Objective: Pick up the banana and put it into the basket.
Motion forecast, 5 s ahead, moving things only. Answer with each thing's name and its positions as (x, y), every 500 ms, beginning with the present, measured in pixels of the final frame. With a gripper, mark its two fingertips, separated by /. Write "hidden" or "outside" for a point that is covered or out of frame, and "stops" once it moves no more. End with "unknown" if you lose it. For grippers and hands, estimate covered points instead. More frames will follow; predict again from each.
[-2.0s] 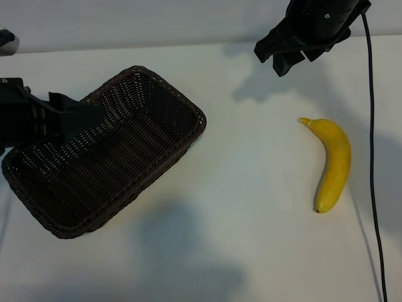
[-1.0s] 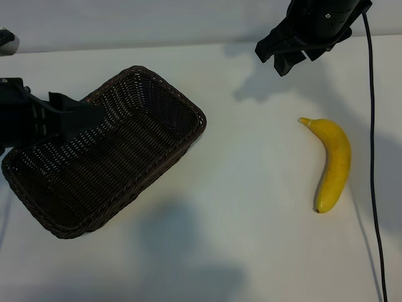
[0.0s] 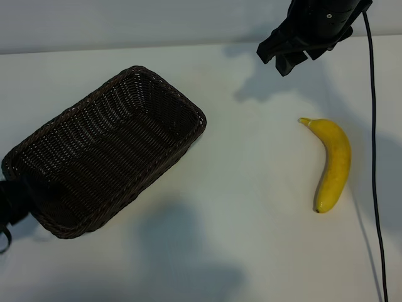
dark brown wicker basket: (104, 152) (104, 152) (108, 151) (123, 145) (138, 139) (164, 124) (187, 115) (197, 127) (198, 130) stops
robot's left gripper: outside/(27, 202) (15, 214)/(41, 193) (34, 210)/(50, 196) (39, 199)/(45, 194) (46, 149)/(55, 146) (87, 121)/(95, 119) (113, 122)/(119, 119) (114, 125)/(135, 113) (90, 139)/(115, 131) (66, 130)/(95, 128) (35, 136)/(69, 134)

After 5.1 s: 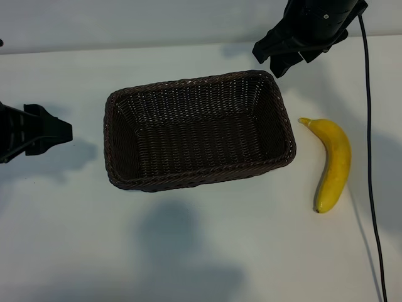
yellow banana: (333, 160) (333, 160) (333, 160) (333, 160) (333, 160) (333, 160) (333, 160) (332, 162) (331, 165) (330, 168) (332, 169)
robot's left gripper: (34, 135)/(68, 132) (55, 144)/(86, 140) (67, 135)/(95, 133) (62, 132)/(92, 130) (59, 132)/(89, 131) stops
robot's right gripper: (277, 71)/(303, 58) (276, 71)/(303, 58) (288, 65)/(316, 53) (340, 97)/(368, 88) (355, 86)/(387, 75) (346, 120)/(376, 111) (328, 129)/(357, 120) (322, 148)/(349, 140) (324, 151)/(351, 141) (325, 158)/(344, 152) (323, 159)/(341, 153)

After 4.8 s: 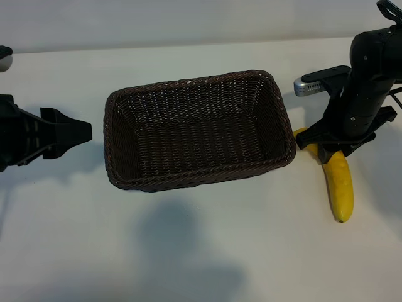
yellow banana: (332, 169) (333, 169) (366, 123) (310, 78) (248, 95) (226, 110) (212, 124) (198, 138) (193, 140) stops
robot's right gripper: (323, 159)/(341, 153) (325, 159)/(345, 153) (358, 117)/(380, 112) (303, 69)/(325, 65) (239, 84)/(257, 76) (214, 97)/(230, 92) (208, 100)/(235, 91) (229, 81)/(257, 69) (267, 60)/(298, 46) (273, 59)/(304, 44) (274, 58)/(305, 44)

